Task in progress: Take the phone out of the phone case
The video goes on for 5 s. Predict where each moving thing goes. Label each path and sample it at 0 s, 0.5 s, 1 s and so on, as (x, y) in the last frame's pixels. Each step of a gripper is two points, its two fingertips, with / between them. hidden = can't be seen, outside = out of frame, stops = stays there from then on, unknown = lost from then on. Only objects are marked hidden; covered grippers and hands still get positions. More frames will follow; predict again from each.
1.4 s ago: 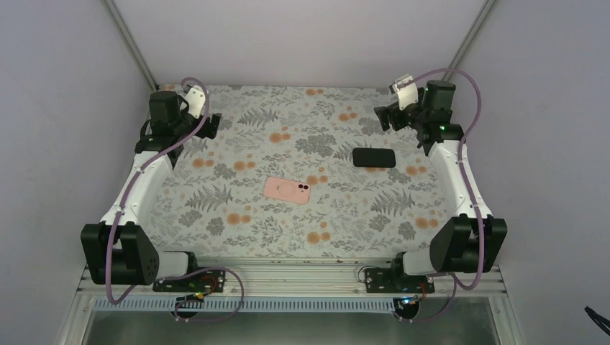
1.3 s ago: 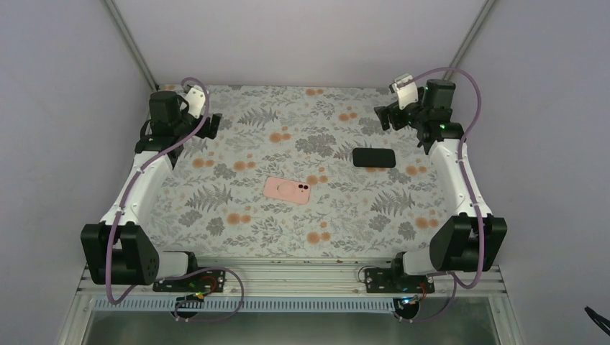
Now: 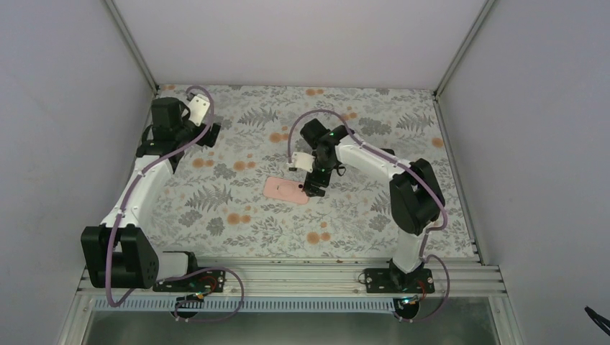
phone in pink case: (287, 190) (287, 190) (287, 190) (287, 190) (288, 190) (306, 187) (308, 185) (303, 182) (296, 181) (290, 182) (285, 181)
robot's left gripper: (190, 110)/(219, 125) (192, 119)/(220, 134) (192, 123)/(219, 138) (193, 125)/(220, 140) (193, 125)/(220, 140) (195, 127)/(222, 142) (198, 128)/(224, 144) (198, 132)/(224, 148) (200, 134)/(225, 151) (206, 140)/(229, 158) (235, 167)/(245, 187)
robot's right gripper: (310, 194)/(317, 169) (304, 205)/(310, 180) (302, 205)/(308, 181) (303, 206)/(308, 182) (305, 202)/(309, 183) (320, 193)/(323, 172) (329, 186)/(334, 164) (312, 179)/(315, 159) (302, 182)/(304, 161) (287, 182)/(288, 160) (279, 181)/(280, 159)

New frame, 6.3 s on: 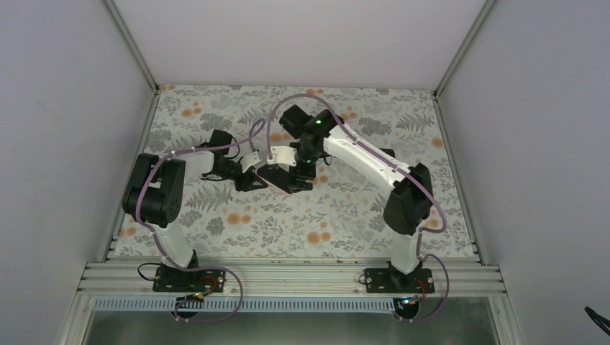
phone in pink case: (276, 177) (276, 176) (276, 175) (276, 173) (276, 172) (276, 172) (276, 172) (275, 172) (276, 173) (281, 172) (292, 156)
robot's left gripper: (265, 179)/(267, 186) (265, 177)/(267, 185) (266, 176)/(268, 184) (266, 176)/(268, 183) (266, 175)/(268, 182) (265, 174)/(268, 182) (266, 174)/(268, 182) (266, 173)/(268, 181) (266, 173)/(268, 181) (266, 176)/(269, 186) (251, 166)/(255, 186)
robot's right gripper: (294, 191)/(295, 163) (313, 195)/(318, 168) (289, 183)/(296, 159) (282, 188)/(289, 167) (280, 191)/(287, 170) (279, 189)/(287, 168) (281, 186)/(289, 164) (280, 189)/(288, 169) (280, 190)/(288, 169) (285, 186)/(293, 168) (300, 164)/(310, 145)

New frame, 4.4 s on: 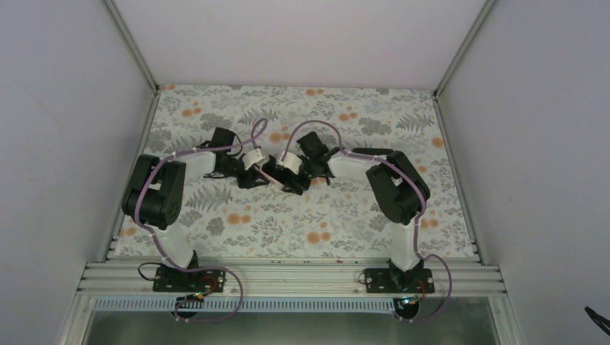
phone in pink case: (277, 174) (289, 161) (296, 147) (292, 145) (292, 144) (291, 147) (290, 149) stops
robot's left gripper: (266, 174)/(269, 182) (256, 175)/(259, 196) (261, 144)/(263, 163) (273, 136)/(277, 153) (284, 138)/(286, 148) (285, 144)/(285, 145) (287, 150)/(287, 151) (276, 150)/(276, 152) stops
robot's right gripper: (284, 189)/(291, 171) (297, 165)/(307, 146) (299, 165)/(309, 144) (297, 161)/(307, 139) (297, 159)/(307, 137) (298, 159)/(308, 133) (303, 164)/(313, 134) (319, 174)/(324, 146) (317, 163)/(326, 138) (315, 161)/(324, 137) (314, 156)/(325, 133)

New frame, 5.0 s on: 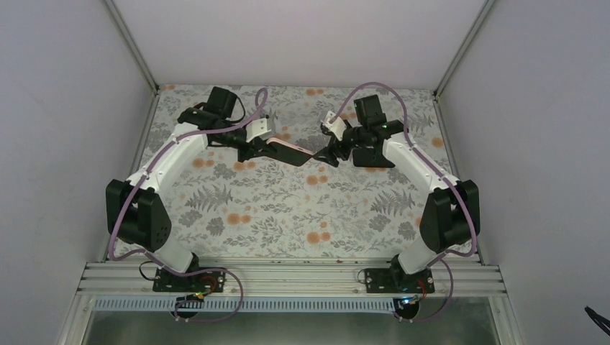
phone in pink case: (288, 152) (288, 150) (287, 151) (295, 172) (295, 165) (296, 160) stops
robot's left gripper: (276, 151)/(276, 153) (276, 150)/(276, 152) (276, 153)/(276, 155) (280, 170)/(280, 172) (281, 160)/(281, 162) stops
robot's right gripper: (315, 156)/(325, 133) (315, 153)/(326, 131) (313, 148)/(325, 127) (329, 117)/(348, 97) (326, 159)/(334, 132) (326, 169)/(333, 143) stops

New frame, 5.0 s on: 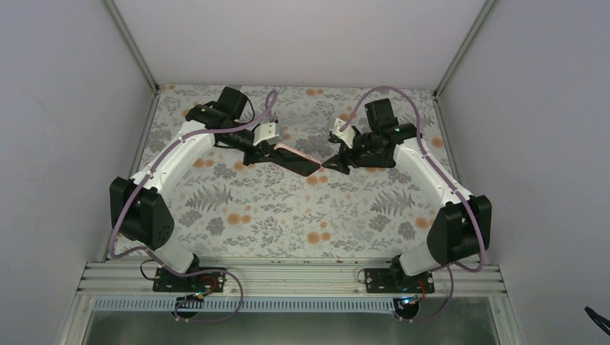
phone in pink case: (296, 159) (296, 159) (296, 157) (295, 155) (297, 157) (297, 161) (290, 165) (284, 169) (288, 159) (293, 149) (292, 161)
robot's left gripper: (283, 157)/(282, 159) (283, 156)/(283, 159) (282, 157)/(282, 159) (284, 151)/(284, 154) (283, 152)/(283, 155) (286, 153)/(286, 156) (279, 156)/(280, 159) (272, 164)/(273, 167) (278, 142)/(279, 145) (280, 143)/(281, 146) (281, 152)/(282, 154)
robot's right gripper: (323, 165)/(330, 141) (322, 165)/(329, 141) (321, 162)/(329, 139) (312, 157)/(320, 132) (303, 160)/(301, 136) (301, 161)/(297, 138) (293, 163)/(289, 147) (288, 171)/(285, 154) (295, 145)/(294, 143) (298, 147)/(297, 137) (297, 160)/(294, 144)

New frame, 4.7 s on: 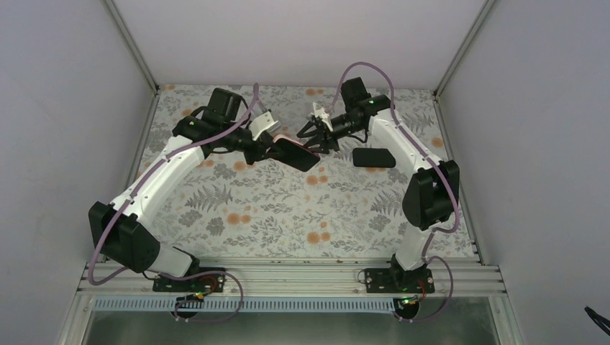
phone in pink case: (295, 152) (289, 167) (285, 175) (284, 168) (287, 156) (294, 142) (308, 111) (324, 73) (324, 65) stops
robot's left gripper: (281, 147)/(282, 149) (275, 163)/(276, 165) (275, 168)/(276, 170) (278, 164)/(279, 166) (300, 122)/(302, 133) (296, 86)/(304, 116) (280, 54)/(298, 91) (287, 68)/(311, 99) (310, 82)/(332, 110) (308, 72)/(333, 98) (307, 74)/(333, 98)
robot's right gripper: (299, 153)/(297, 139) (289, 172)/(285, 156) (286, 178)/(282, 168) (287, 174)/(286, 173) (288, 161)/(288, 160) (298, 147)/(298, 146) (312, 113)/(312, 113) (327, 75)/(329, 74) stops

